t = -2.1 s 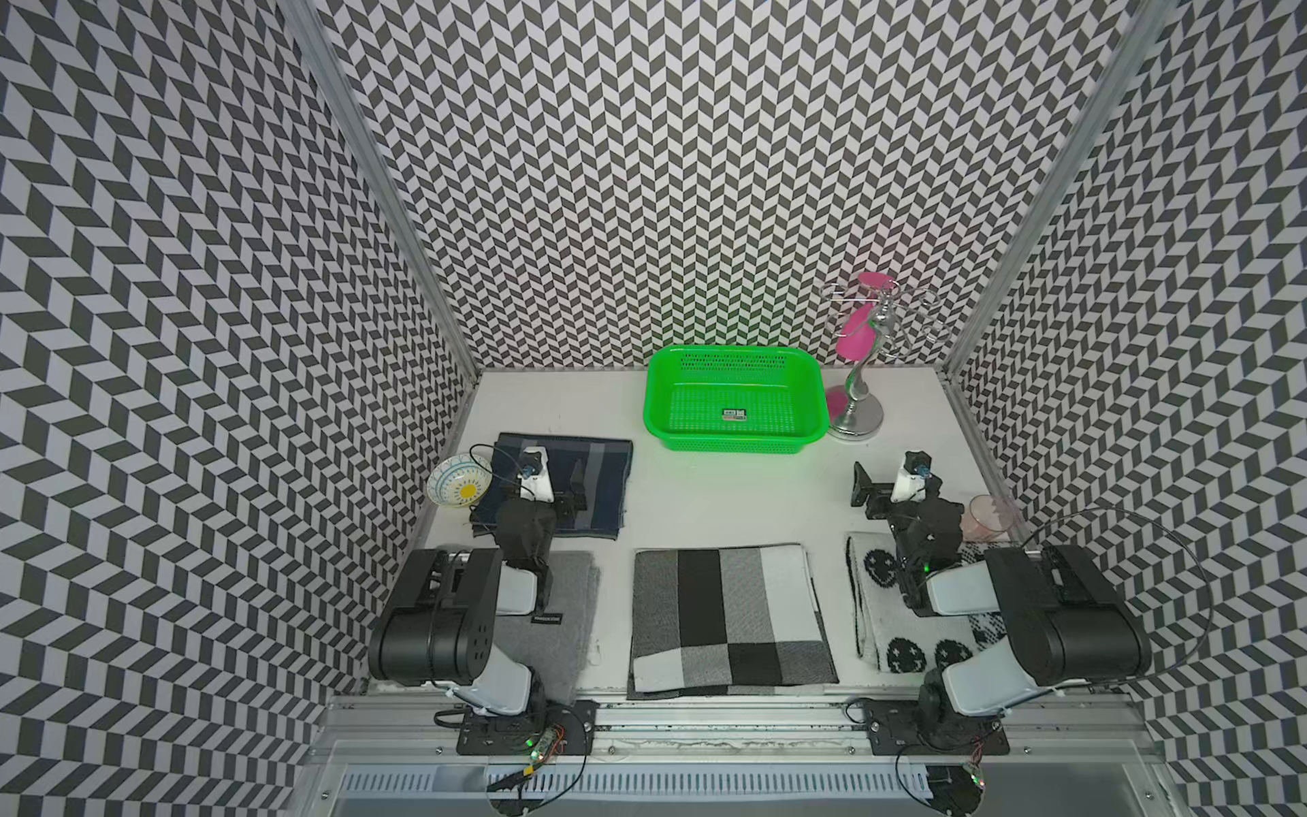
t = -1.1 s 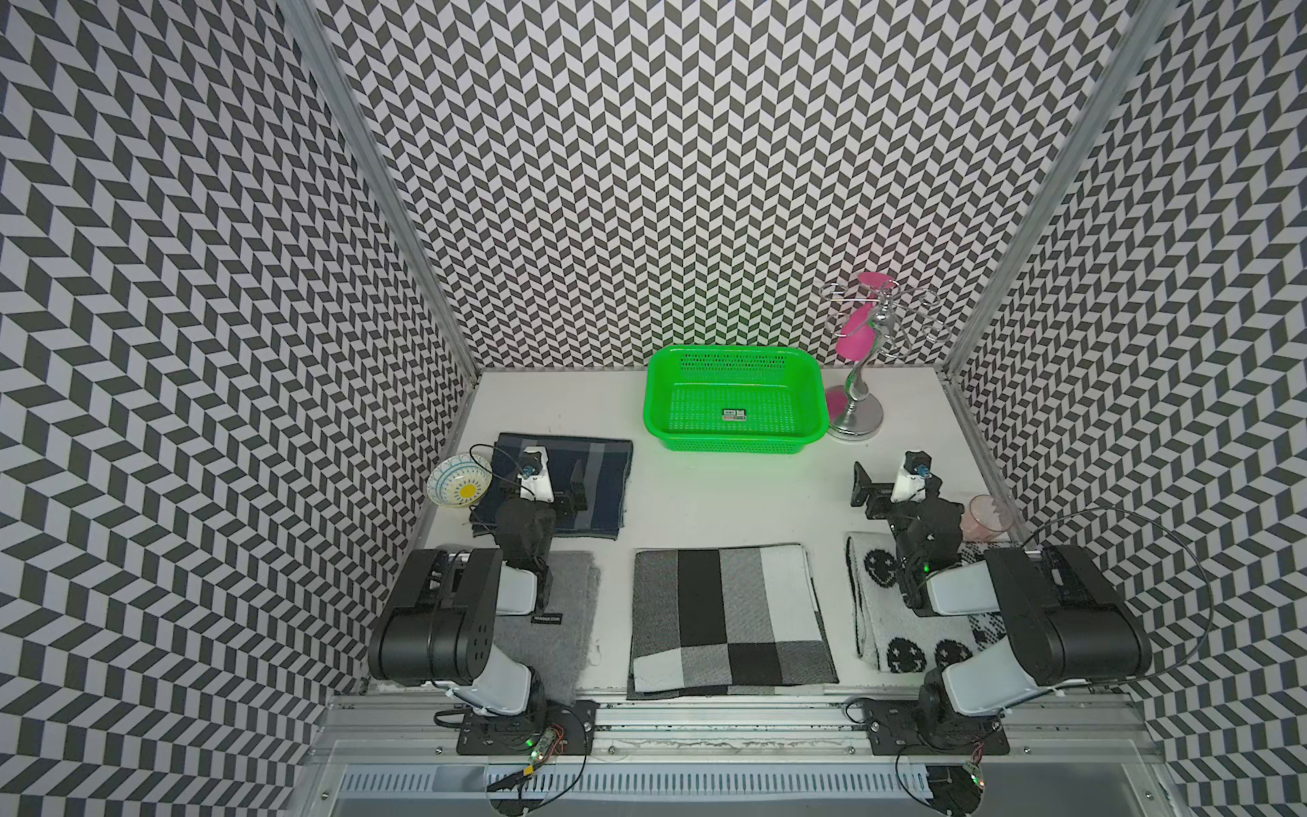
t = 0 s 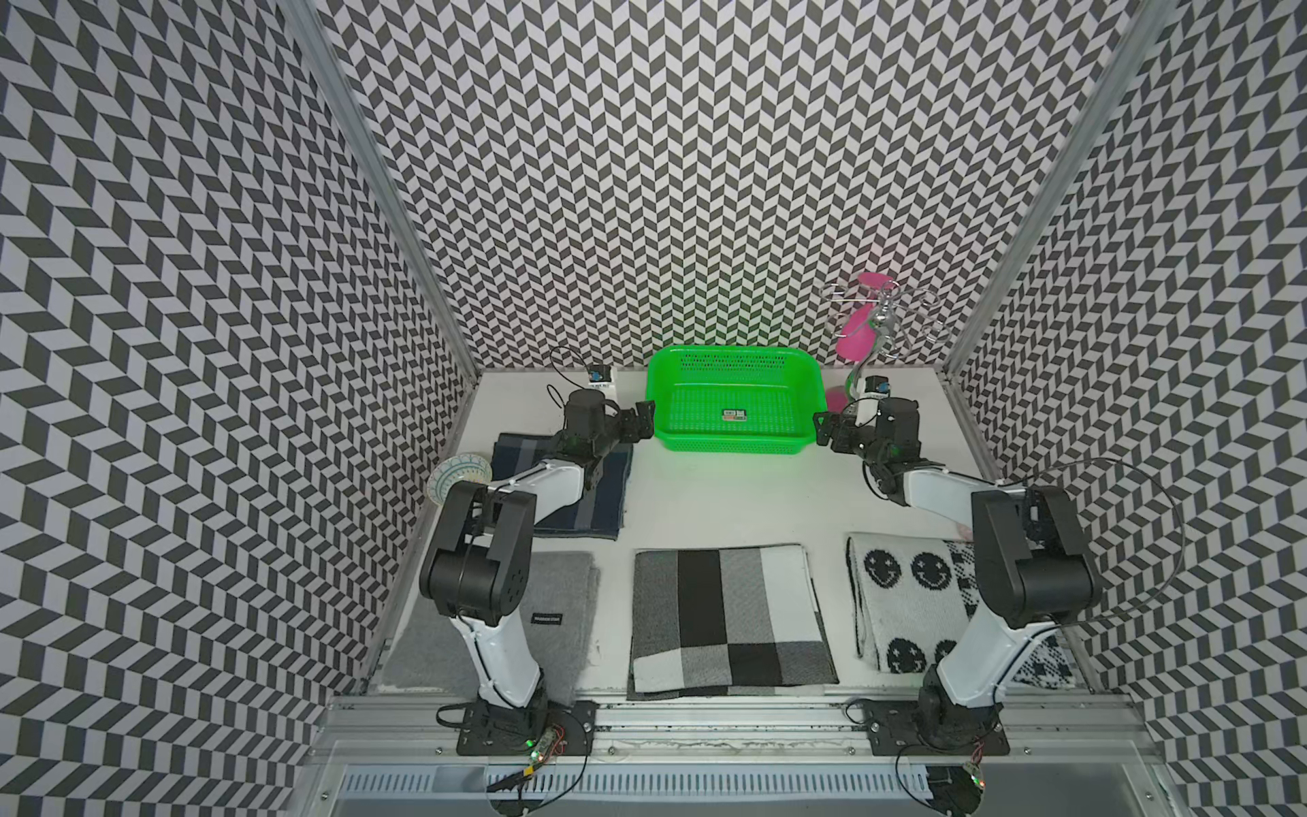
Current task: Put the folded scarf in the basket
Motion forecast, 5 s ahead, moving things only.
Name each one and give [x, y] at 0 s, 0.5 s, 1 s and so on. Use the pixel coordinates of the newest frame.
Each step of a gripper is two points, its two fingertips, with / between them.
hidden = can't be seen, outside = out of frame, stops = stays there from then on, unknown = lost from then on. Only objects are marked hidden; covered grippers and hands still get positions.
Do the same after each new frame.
green plastic basket: [735, 398] [735, 398] [736, 402] [736, 409] [734, 431] stops
robot's left gripper: [614, 404]/[653, 403] [638, 400]/[663, 400] [645, 411]/[662, 410] [645, 427]/[656, 427] [639, 460]/[651, 459] [636, 468]/[657, 467] [611, 459]/[654, 457] [631, 546]/[671, 542] [628, 580]/[669, 573] [632, 588]/[669, 583] [651, 583]/[669, 582]
robot's right gripper: [815, 415]/[853, 420] [812, 412]/[838, 415] [810, 416]/[827, 418] [811, 434]/[825, 436] [813, 457]/[828, 459] [808, 458]/[832, 462] [818, 476]/[846, 479] [801, 571]/[827, 574] [792, 584]/[818, 587] [787, 587]/[799, 587] [793, 573]/[797, 573]

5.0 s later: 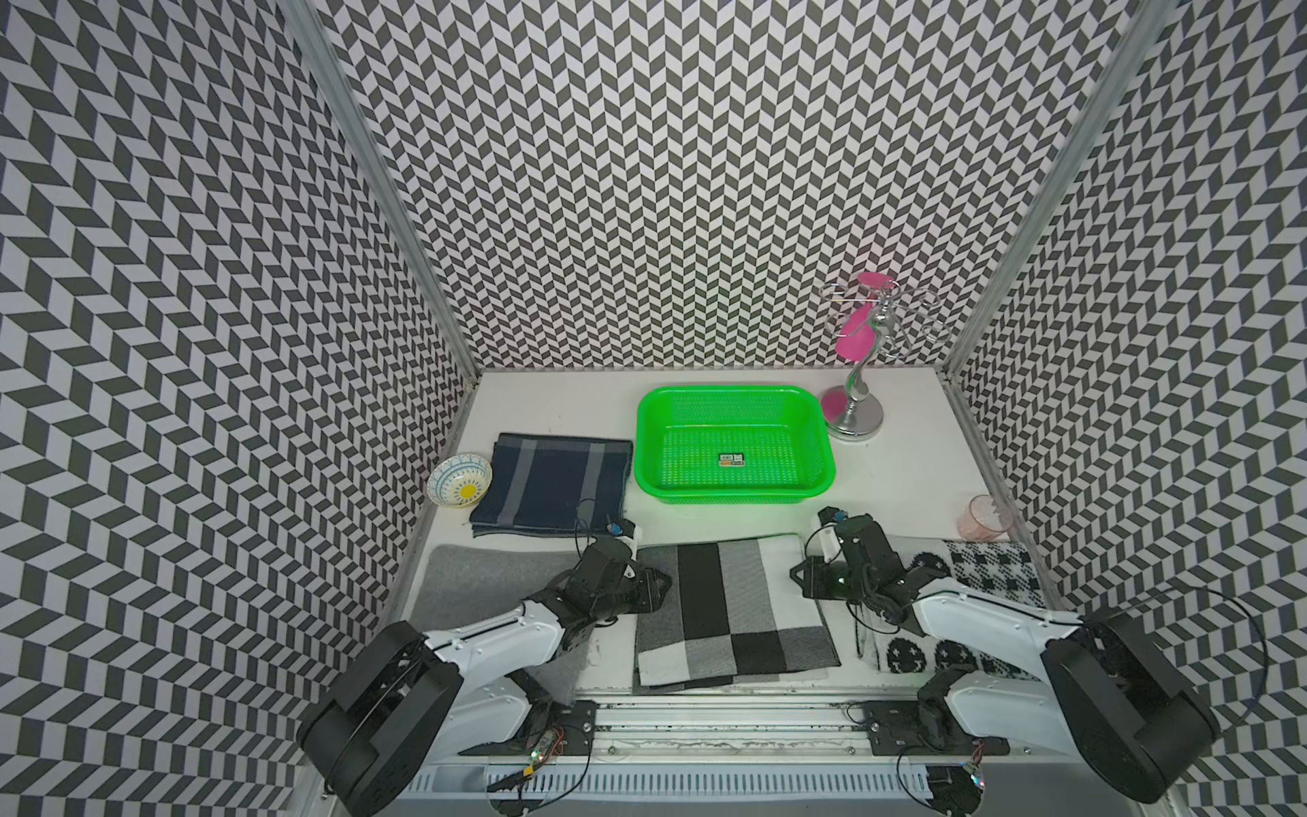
black, grey and white checked scarf: [731, 611] [733, 608] [735, 606] [736, 602] [738, 597] [739, 592] [749, 541] [758, 490] [768, 439] [742, 432] [735, 438]
robot's left gripper: [651, 583]/[669, 582] [640, 574]/[681, 573] [651, 572]/[686, 573] [676, 585]/[680, 585] [678, 578]/[681, 578] [678, 564]/[681, 564] [690, 525]/[693, 526] [719, 449]/[723, 450] [724, 409]/[728, 410] [690, 413]/[692, 413] [691, 404]/[694, 404]
robot's right gripper: [793, 573]/[797, 573] [798, 568]/[810, 569] [794, 569]/[814, 571] [792, 573]/[796, 573] [794, 566]/[798, 566] [801, 556]/[804, 556] [806, 509]/[809, 508] [817, 474]/[821, 473] [827, 416]/[831, 415] [794, 419]/[798, 418] [779, 415]/[782, 415]

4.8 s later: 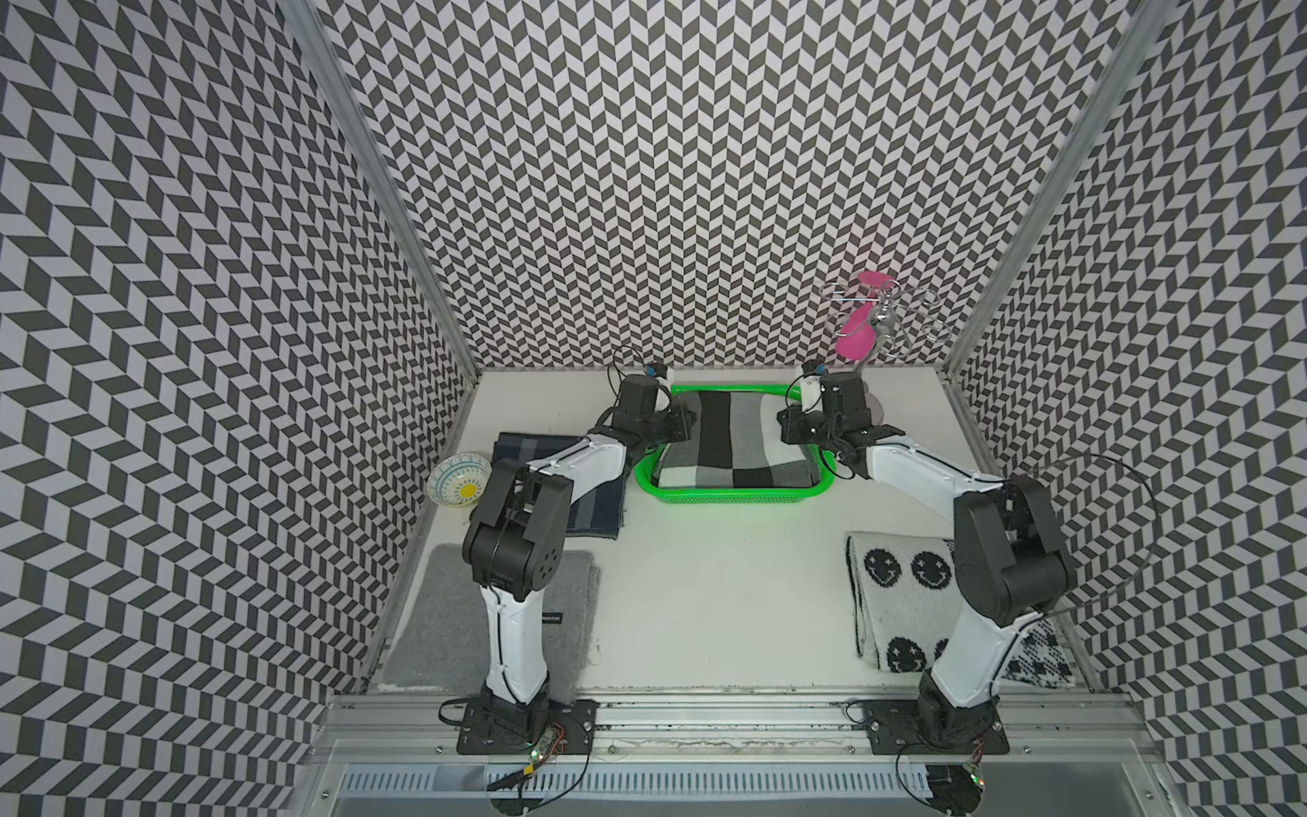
robot's left gripper: [691, 416]/[694, 416] [682, 415]/[692, 413] [665, 404]/[705, 397] [670, 390]/[713, 385] [689, 418]/[720, 416] [673, 413]/[701, 410] [676, 395]/[709, 392] [630, 397]/[665, 391] [571, 455]/[604, 441] stops
robot's right gripper: [780, 415]/[784, 415] [777, 416]/[786, 416] [777, 413]/[794, 413] [772, 403]/[783, 402] [769, 417]/[777, 417] [774, 418]/[782, 417] [772, 409]/[783, 408] [723, 494]/[737, 488] [641, 606]/[661, 592] [577, 621]/[600, 608] [581, 618]/[584, 617]

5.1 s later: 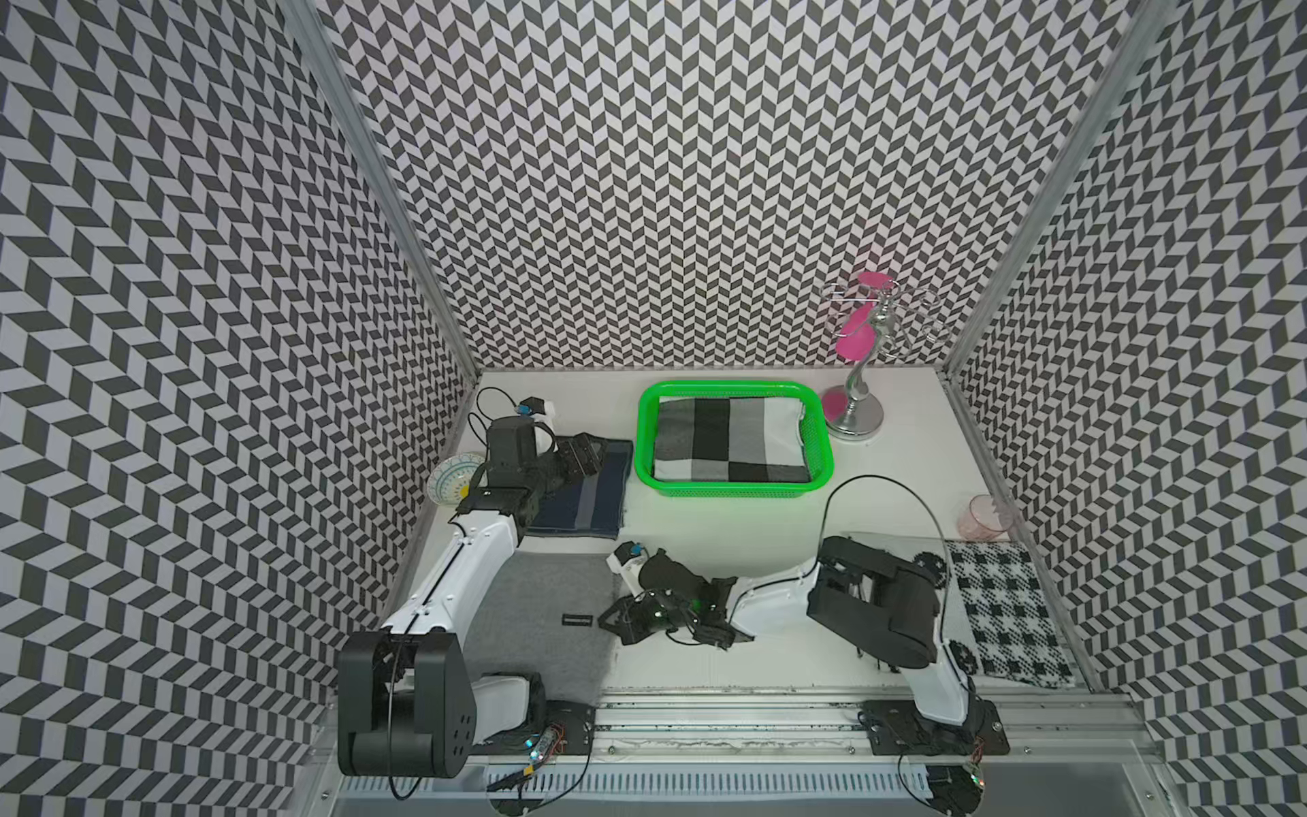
plain grey scarf: [525, 619] [666, 588] [683, 585] [686, 584] [686, 584] [686, 584] [692, 581] [709, 556] [729, 487] [738, 429] [733, 427]
robot's left gripper: [572, 455]/[604, 442] [606, 478]/[636, 468] [608, 522]/[639, 511] [601, 567]/[634, 551] [597, 573]/[634, 557] [613, 571]/[641, 560] [641, 574]/[643, 573] [676, 541]/[679, 541] [699, 452]/[702, 452] [702, 406]/[705, 406] [693, 416]/[696, 415]
robot's right gripper: [601, 618]/[604, 617] [736, 582]/[739, 582] [757, 567]/[774, 565] [749, 565]/[769, 563] [742, 567]/[762, 565] [730, 569]/[743, 567] [733, 567]/[737, 567] [751, 544]/[755, 543] [780, 458]/[784, 457] [777, 408]/[782, 408] [776, 422]/[780, 422]

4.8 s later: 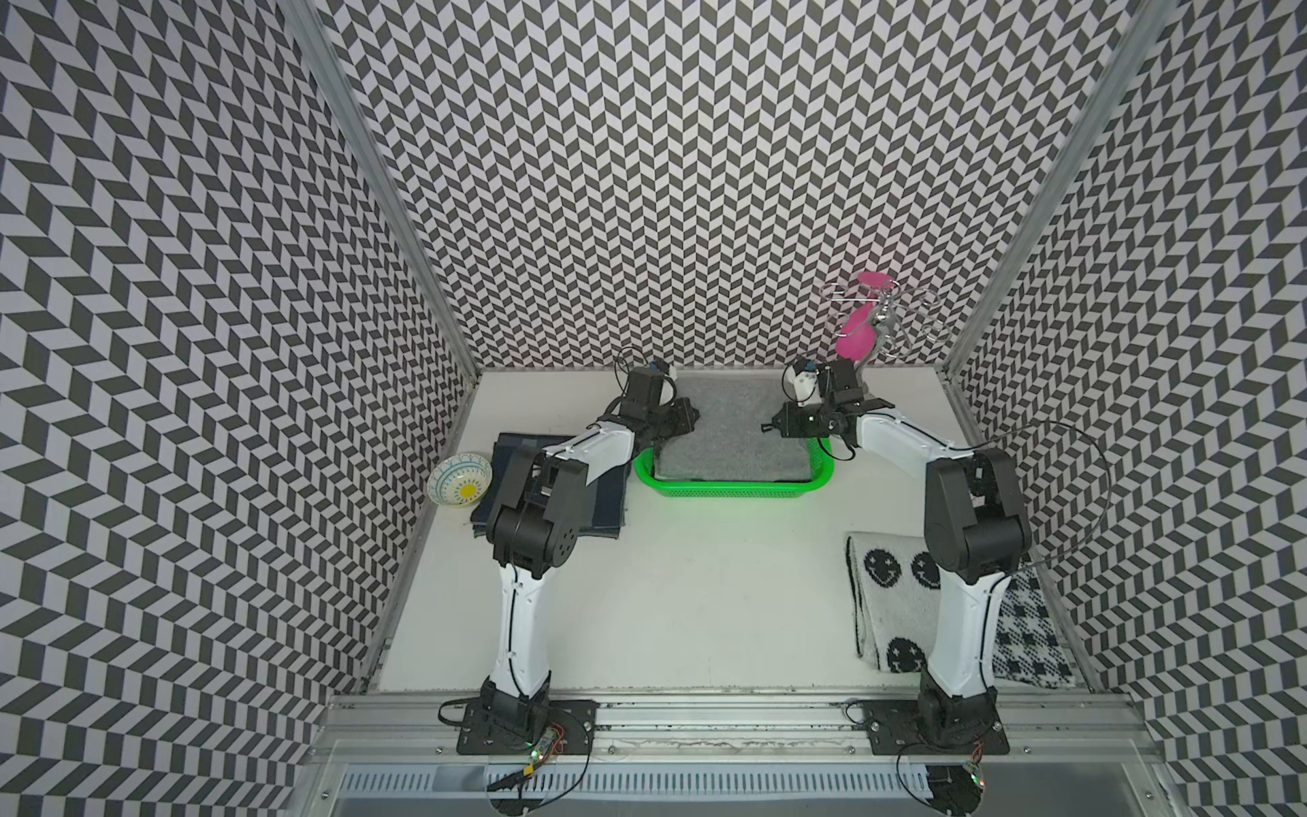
smiley and houndstooth scarf: [956, 607] [956, 607] [956, 607] [956, 607] [956, 607] [956, 607] [956, 607] [952, 606] [921, 599] [841, 581] [809, 574]
robot's left gripper: [696, 414]/[698, 414] [687, 417]/[699, 414] [674, 413]/[696, 408] [652, 403]/[677, 399] [672, 434]/[695, 431] [677, 444]/[701, 443] [670, 470]/[694, 470] [669, 476]/[693, 476] [665, 494]/[688, 493] [660, 498]/[683, 497] [648, 511]/[673, 508]
robot's right gripper: [774, 420]/[778, 420] [773, 423]/[784, 423] [789, 416]/[809, 416] [769, 403]/[784, 402] [773, 434]/[787, 433] [802, 471]/[823, 472] [823, 530]/[875, 539] [841, 554]/[872, 557] [818, 557]/[830, 557] [735, 553]/[745, 552] [702, 546]/[728, 544]

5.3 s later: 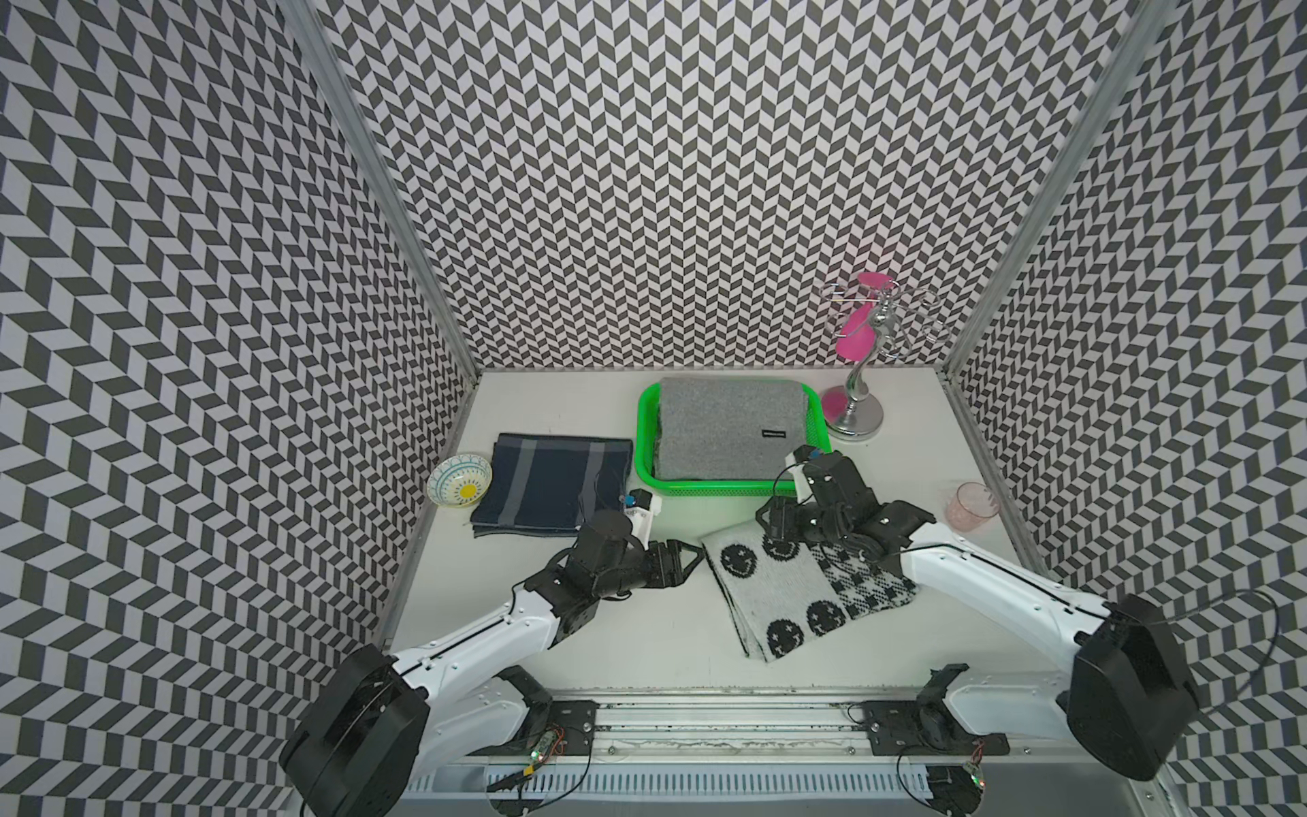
smiley and houndstooth scarf: [809, 574] [809, 574] [809, 574] [793, 581] [762, 584] [754, 584] [749, 585] [739, 586] [739, 587] [742, 569] [749, 527]
robot's left gripper: [677, 553]/[702, 552] [697, 594]/[729, 593] [723, 607]/[756, 607] [738, 621]/[744, 621] [665, 607]/[677, 606] [651, 591]/[682, 586] [651, 582]/[689, 576] [659, 579]/[692, 576] [679, 586]/[686, 585] [692, 566]/[695, 566] [705, 487]/[708, 487]
robot's right gripper: [756, 516]/[781, 518] [777, 517]/[803, 518] [783, 513]/[808, 513] [789, 519]/[814, 517] [792, 540]/[817, 540] [804, 549]/[840, 556] [795, 568]/[826, 575] [781, 577]/[805, 580] [778, 586]/[789, 586] [777, 565]/[780, 565] [783, 488]/[787, 487]

